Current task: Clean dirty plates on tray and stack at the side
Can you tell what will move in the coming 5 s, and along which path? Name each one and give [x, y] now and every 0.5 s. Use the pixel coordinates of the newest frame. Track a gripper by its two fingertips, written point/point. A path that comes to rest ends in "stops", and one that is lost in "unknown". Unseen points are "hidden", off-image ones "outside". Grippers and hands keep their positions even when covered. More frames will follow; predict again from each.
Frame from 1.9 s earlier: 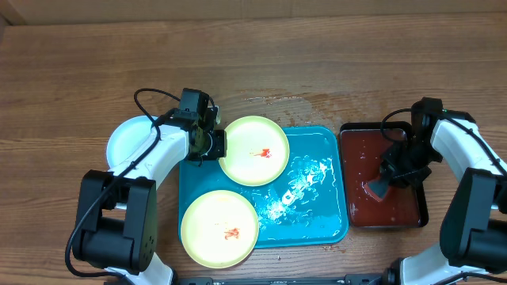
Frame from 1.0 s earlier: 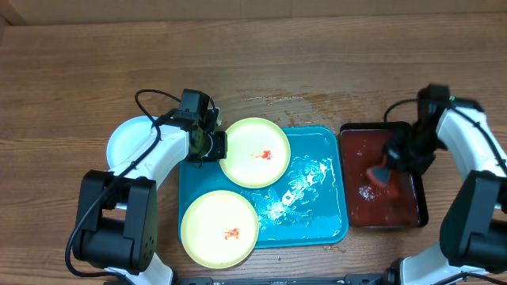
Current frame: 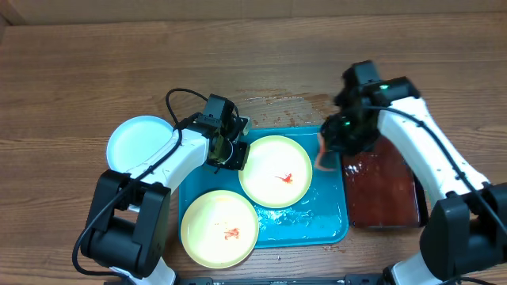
yellow plate with red stain: [275, 171] [292, 173] [290, 171] [289, 169] [289, 167] [295, 168] [295, 180] stops
pink and dark green sponge: [326, 153] [292, 155] [287, 165] [282, 174] [283, 177] [303, 160] [304, 179] [278, 170] [305, 174] [302, 187] [312, 182]
robot's left gripper: [244, 162]/[244, 162] [261, 166]/[261, 166] [261, 170]/[261, 170] [256, 155]/[256, 155] [256, 160]/[256, 160] [262, 163]/[262, 163] stops
robot's right gripper: [330, 149]/[330, 149] [297, 153]/[297, 153] [320, 178]/[320, 178] [300, 165]/[300, 165] [277, 177]/[277, 177] [315, 156]/[315, 156] [310, 181]/[310, 181] [283, 166]/[283, 166] [323, 170]/[324, 170] [310, 188]/[310, 188] [300, 177]/[300, 177]

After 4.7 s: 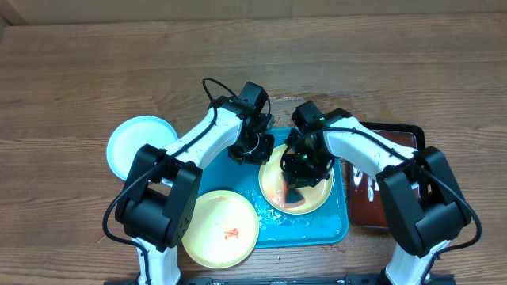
yellow plate with red stain: [295, 179] [296, 177] [297, 176] [297, 176] [298, 176] [303, 171] [302, 167] [300, 166] [302, 167] [304, 168] [306, 170]
pink and dark green sponge: [292, 192] [326, 175] [361, 159] [373, 165] [379, 177] [381, 182] stops
robot's left gripper: [264, 162]/[264, 162] [264, 162]/[264, 162] [264, 162]/[264, 162] [264, 161]/[264, 161] [264, 161]/[264, 161] [272, 156]/[272, 156] [274, 147]/[274, 147] [256, 146]/[273, 147] [254, 156]/[271, 159] [268, 162]/[279, 164] [274, 165]/[275, 165]
robot's right gripper: [293, 187]/[293, 187] [310, 162]/[310, 162] [363, 147]/[363, 147] [391, 178]/[393, 179] [387, 146]/[404, 157] [432, 78]/[447, 87] [431, 80]/[446, 88] [422, 78]/[453, 96] [417, 78]/[449, 95] stops

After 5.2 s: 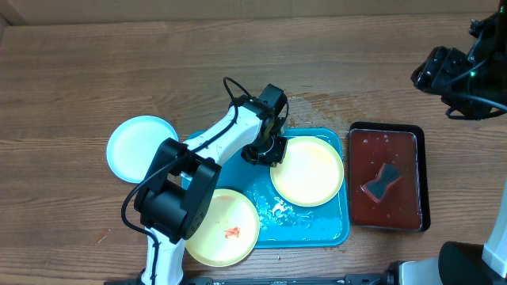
yellow plate with red stain: [307, 171] [308, 166] [312, 152] [333, 139] [365, 131] [377, 129] [384, 119] [391, 118] [390, 122] [373, 130] [328, 101]
robot's left gripper: [274, 165]/[275, 165] [276, 157]/[276, 157] [276, 145]/[276, 145] [297, 129]/[297, 129] [332, 118]/[332, 118] [355, 117]/[355, 117] [367, 100]/[367, 100] [381, 94]/[381, 94] [384, 97]/[384, 97] [367, 123]/[367, 123] [280, 80]/[281, 80]
robot's right gripper: [414, 77]/[447, 95] [414, 77]/[447, 95] [413, 73]/[449, 92] [424, 41]/[471, 59] [425, 34]/[474, 47] [416, 31]/[464, 27] [410, 45]/[457, 33] [410, 45]/[457, 34] [409, 47]/[455, 36] [407, 52]/[453, 42] [404, 52]/[449, 47]

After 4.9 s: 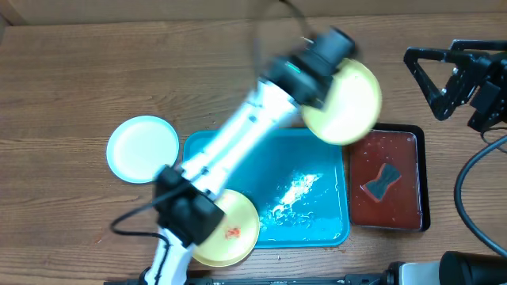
yellow plate with red stain: [341, 101] [276, 99] [223, 111] [163, 133] [136, 146] [141, 149] stops
robot's left gripper: [305, 89]/[306, 89] [220, 89]/[220, 89] [178, 130]/[178, 130] [125, 167]/[125, 167] [112, 178]/[112, 177] [113, 183]/[123, 165] [171, 187]/[187, 179] [173, 217]/[200, 208] [189, 246]/[209, 236] [197, 228]/[215, 217] [181, 243]/[204, 231]
robot's right gripper: [405, 54]/[451, 46] [399, 48]/[441, 52] [387, 52]/[425, 64] stops

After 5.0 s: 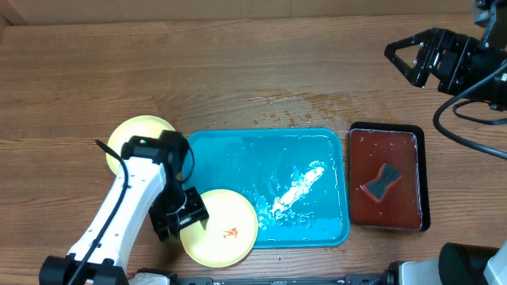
yellow plate with red stain: [219, 228] [219, 228] [226, 225] [239, 208] [245, 185] [249, 172] [250, 171] [254, 171] [255, 171] [258, 174] [264, 176]
pink and dark green sponge: [381, 182] [381, 182] [381, 182] [381, 182] [381, 182] [381, 182] [380, 182] [377, 184] [374, 179] [367, 150] [303, 159]
robot's left gripper: [181, 243]/[204, 231] [182, 273]/[205, 261] [198, 257]/[202, 255] [206, 229]/[206, 229] [213, 191]/[213, 191] [216, 183]/[216, 183] [218, 182]/[218, 182] [221, 182]/[221, 182] [221, 182]/[221, 182] [225, 181]/[225, 181] [232, 180]/[232, 180]
robot's right gripper: [386, 52]/[424, 62] [386, 52]/[424, 62] [386, 52]/[424, 62] [385, 56]/[425, 67] [380, 117]/[409, 135] [371, 166]/[387, 180] [376, 178]/[388, 191] [381, 183]/[388, 190] [382, 185]/[382, 185] [383, 142]/[383, 142] [302, 160]/[302, 160]

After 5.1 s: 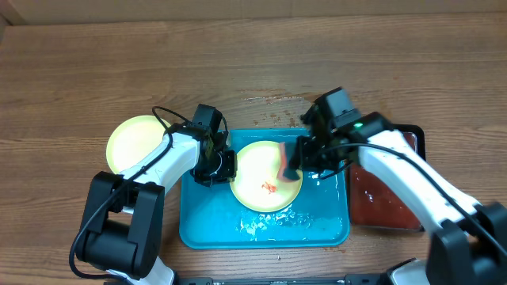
yellow plate with red stain: [265, 177] [269, 177] [273, 178] [272, 173] [270, 171] [272, 178] [277, 182] [281, 178] [280, 175] [277, 175] [278, 181]
pink and dark green sponge: [288, 163] [274, 191] [276, 187] [289, 171] [279, 160] [260, 175] [268, 188] [295, 177] [294, 168] [290, 158] [356, 142]
robot's left gripper: [233, 180]/[233, 180] [237, 180]/[237, 180] [238, 181]/[238, 181] [240, 182]/[240, 182] [239, 184]/[239, 184] [239, 187]/[239, 187] [242, 188]/[242, 188] stops
robot's right gripper: [292, 167]/[293, 167] [275, 193]/[275, 193] [268, 188]/[269, 188] [307, 178]/[307, 178] [285, 156]/[285, 156] [257, 175]/[257, 175] [274, 204]/[274, 204] [312, 186]/[312, 186] [299, 158]/[299, 158] [284, 159]/[284, 159] [363, 136]/[363, 136]

